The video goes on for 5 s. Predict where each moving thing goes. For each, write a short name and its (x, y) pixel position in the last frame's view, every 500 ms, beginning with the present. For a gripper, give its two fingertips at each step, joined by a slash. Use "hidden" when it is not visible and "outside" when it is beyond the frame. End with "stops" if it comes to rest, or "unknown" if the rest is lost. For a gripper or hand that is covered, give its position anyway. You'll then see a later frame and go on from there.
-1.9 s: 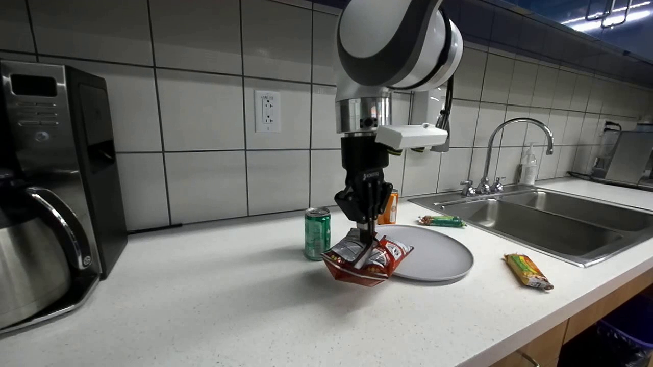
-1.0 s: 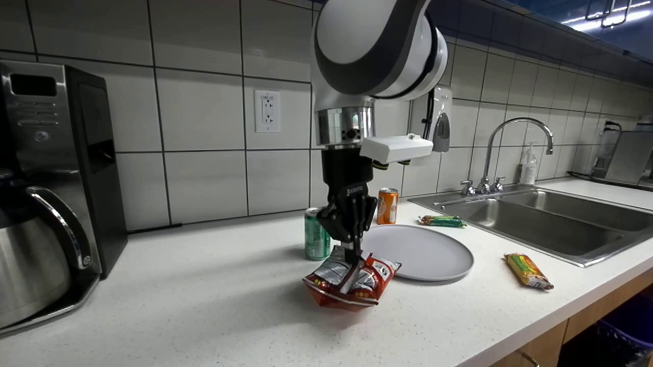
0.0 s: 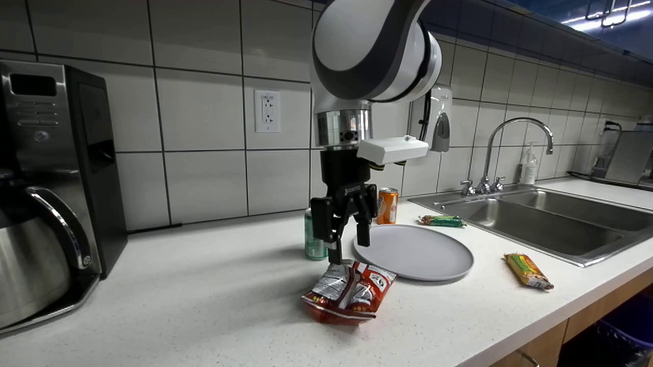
gripper: (361, 245)/(338, 262) (374, 228)/(348, 244) (397, 219)/(372, 231) (427, 211)/(403, 223) (444, 203)/(423, 214) (446, 199)/(428, 209) (444, 200)/(430, 210) (445, 200)/(435, 211) (441, 200)/(433, 211) (436, 202)/(428, 213) (439, 205)/(433, 216)

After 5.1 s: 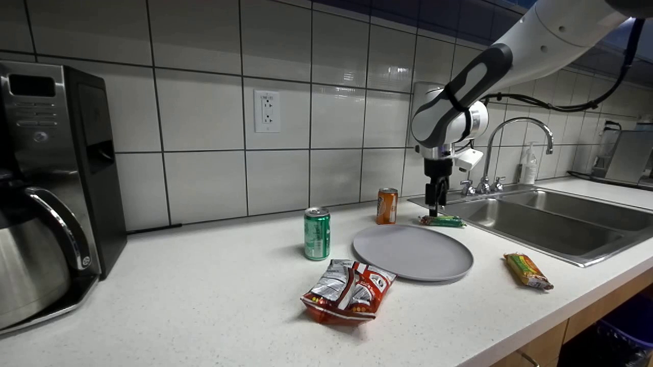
green snack bar: (442, 221) (442, 221) (442, 221) (442, 221) (442, 221) (442, 220) (441, 219) (439, 217) (436, 215) (431, 218) (422, 226)
gripper: (441, 206)/(435, 217) (446, 208)/(441, 218) (444, 219)/(439, 229) (443, 217)/(438, 227) (442, 216)/(437, 225) (441, 221)/(439, 225) (440, 221)/(438, 225) (438, 217)/(436, 220) (437, 215)/(435, 219) (432, 221)/(430, 225) (420, 227)/(418, 232)

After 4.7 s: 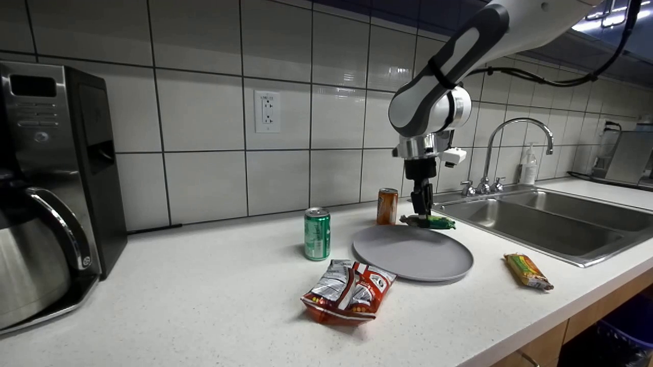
green snack bar: (428, 221) (417, 230) (414, 235) (411, 239) stops
gripper: (427, 223)/(425, 228) (415, 231)/(413, 236) (412, 232)/(409, 238) (413, 225)/(407, 236) (421, 220)/(409, 230) (440, 213)/(420, 222) (460, 218)/(432, 226) (480, 222)/(446, 229) (501, 229)/(461, 233) (522, 240)/(479, 242) (545, 250)/(499, 251)

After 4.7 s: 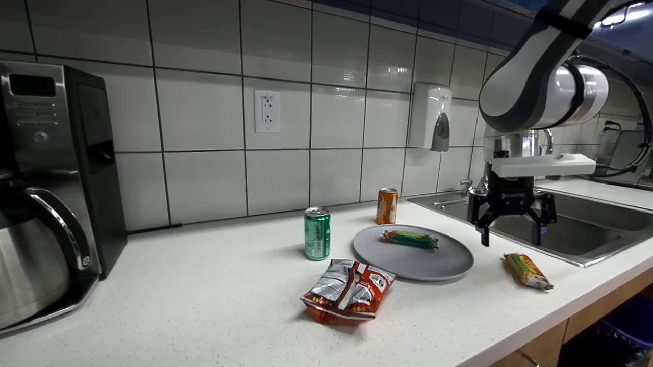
yellow snack bar: (527, 271) (527, 271) (527, 271) (527, 271) (527, 271) (527, 271) (530, 271) (525, 264) (509, 255) (487, 250) (463, 249)
gripper: (533, 244)/(488, 246) (556, 255)/(508, 255) (564, 260)/(514, 258) (559, 259)/(510, 256) (560, 266)/(511, 263) (558, 269)/(509, 266) (545, 275)/(518, 272) (538, 270)/(516, 268) (521, 256)/(500, 254) (496, 252)/(476, 251) (472, 250)/(454, 251)

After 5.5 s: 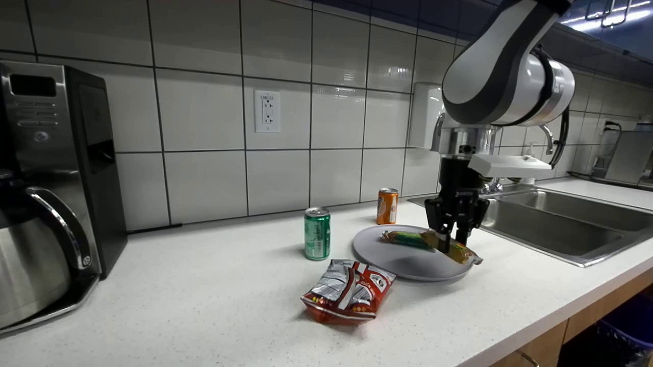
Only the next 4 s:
yellow snack bar: (451, 248) (451, 246) (448, 249) (444, 254) (437, 258) stops
gripper: (458, 249)/(444, 252) (459, 247)/(450, 251) (456, 249)/(451, 255) (449, 254)/(445, 260) (445, 251)/(439, 261) (444, 238)/(435, 252) (451, 226)/(441, 239) (470, 222)/(455, 234) (492, 222)/(474, 235)

